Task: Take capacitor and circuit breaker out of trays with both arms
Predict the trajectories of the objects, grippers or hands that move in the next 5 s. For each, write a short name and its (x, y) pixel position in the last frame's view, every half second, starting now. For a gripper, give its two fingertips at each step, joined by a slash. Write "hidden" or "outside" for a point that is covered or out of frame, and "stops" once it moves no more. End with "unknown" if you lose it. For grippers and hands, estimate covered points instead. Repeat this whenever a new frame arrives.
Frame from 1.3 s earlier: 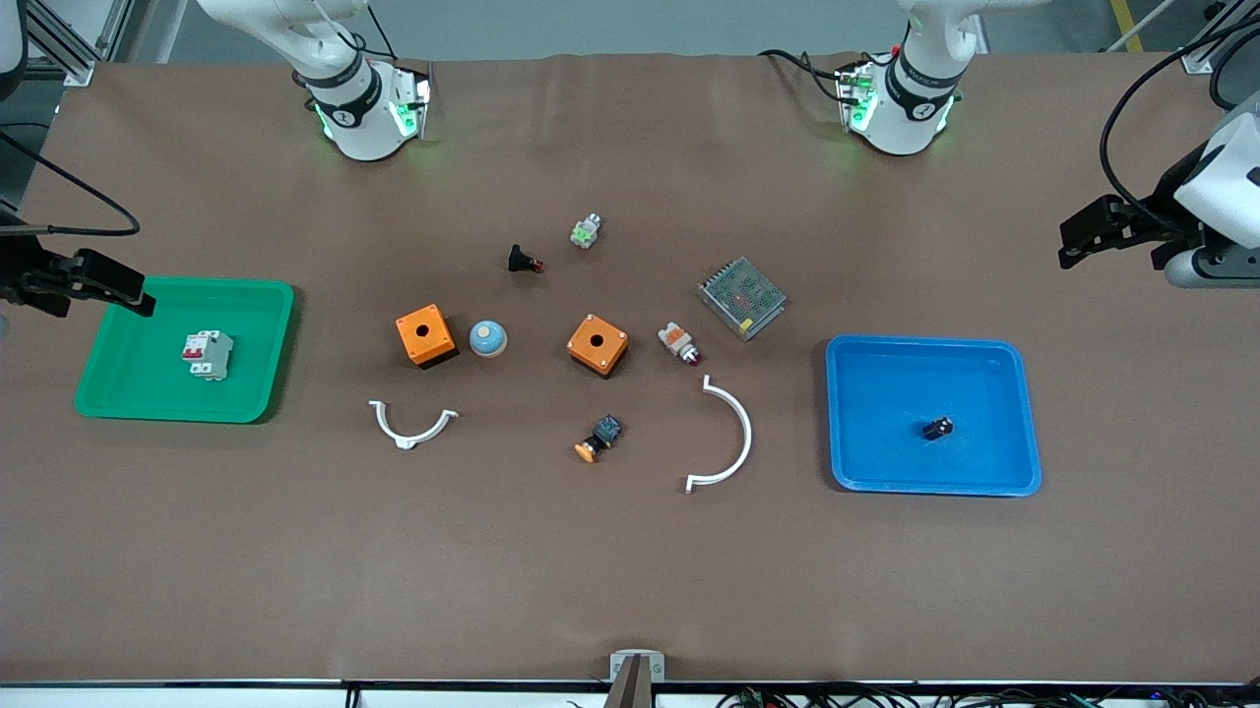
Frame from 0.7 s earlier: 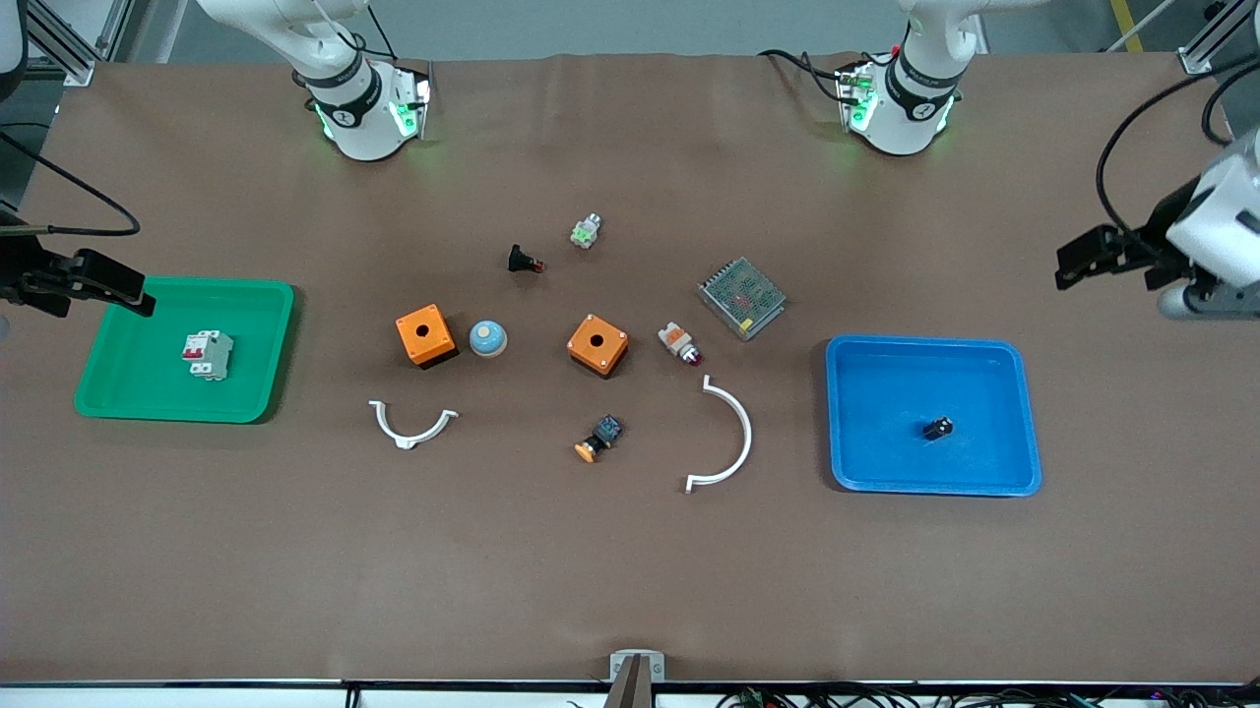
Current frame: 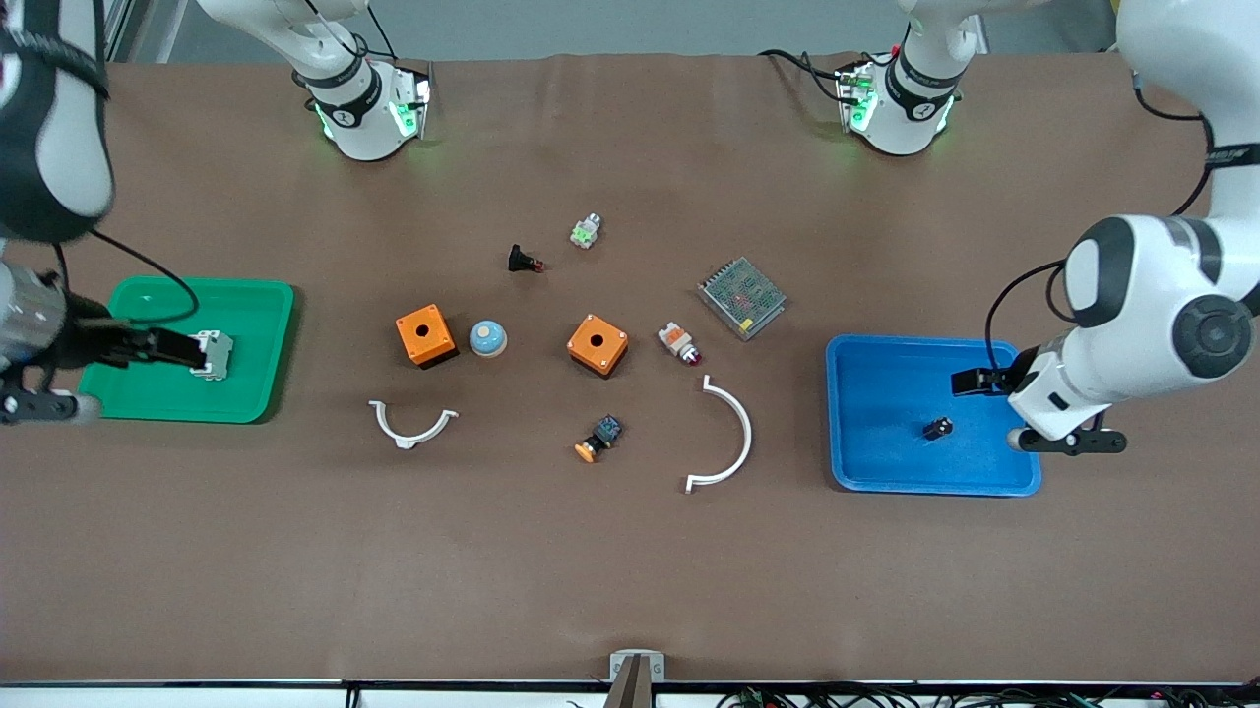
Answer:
white circuit breaker with red switch: (207, 354) (207, 354) (207, 354) (207, 354) (208, 354) (209, 354) (211, 354) (200, 389) (336, 419) (434, 420) (481, 420)
small black capacitor: (937, 427) (937, 427) (937, 427) (937, 427) (935, 426) (931, 424) (928, 423) (846, 399) (767, 364) (732, 350) (720, 349)
robot's left gripper: (957, 391)/(1016, 391) (940, 411)/(983, 410) (931, 425)/(967, 424) (923, 438)/(951, 437) (904, 437)/(928, 435) (909, 435)/(927, 433) (914, 430)/(933, 429) (838, 409)/(857, 406) (770, 367)/(789, 364) (723, 352)/(740, 348) (719, 349)/(736, 344)
robot's right gripper: (131, 362)/(201, 363) (151, 388)/(211, 390) (143, 383)/(201, 384) (152, 365)/(204, 365) (161, 363)/(211, 363) (174, 356)/(218, 354) (198, 351)/(218, 350) (172, 388)/(197, 384) (322, 421)/(345, 412) (443, 422)/(467, 420) (474, 413)/(496, 411)

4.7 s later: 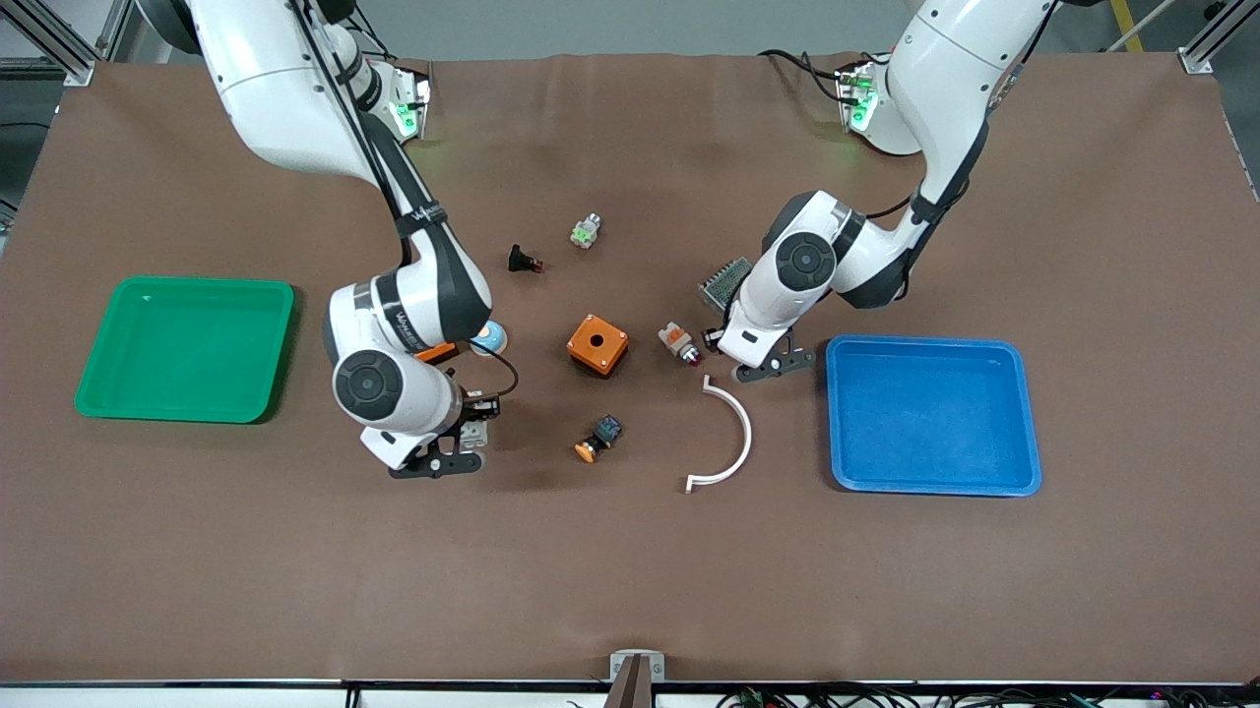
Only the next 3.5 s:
robot's left gripper: (720, 348)/(737, 344) (721, 354)/(738, 350) (715, 368)/(739, 364) (725, 380)/(777, 367) (859, 367)/(930, 346) (992, 332)/(1078, 319) (1060, 266)/(1144, 260) (1059, 233)/(1141, 227)
robot's right gripper: (459, 417)/(482, 414) (477, 416)/(499, 414) (451, 436)/(507, 431) (281, 404)/(349, 407) (84, 330)/(165, 328) (86, 328)/(167, 325) (85, 326)/(164, 322) (74, 311)/(154, 307)

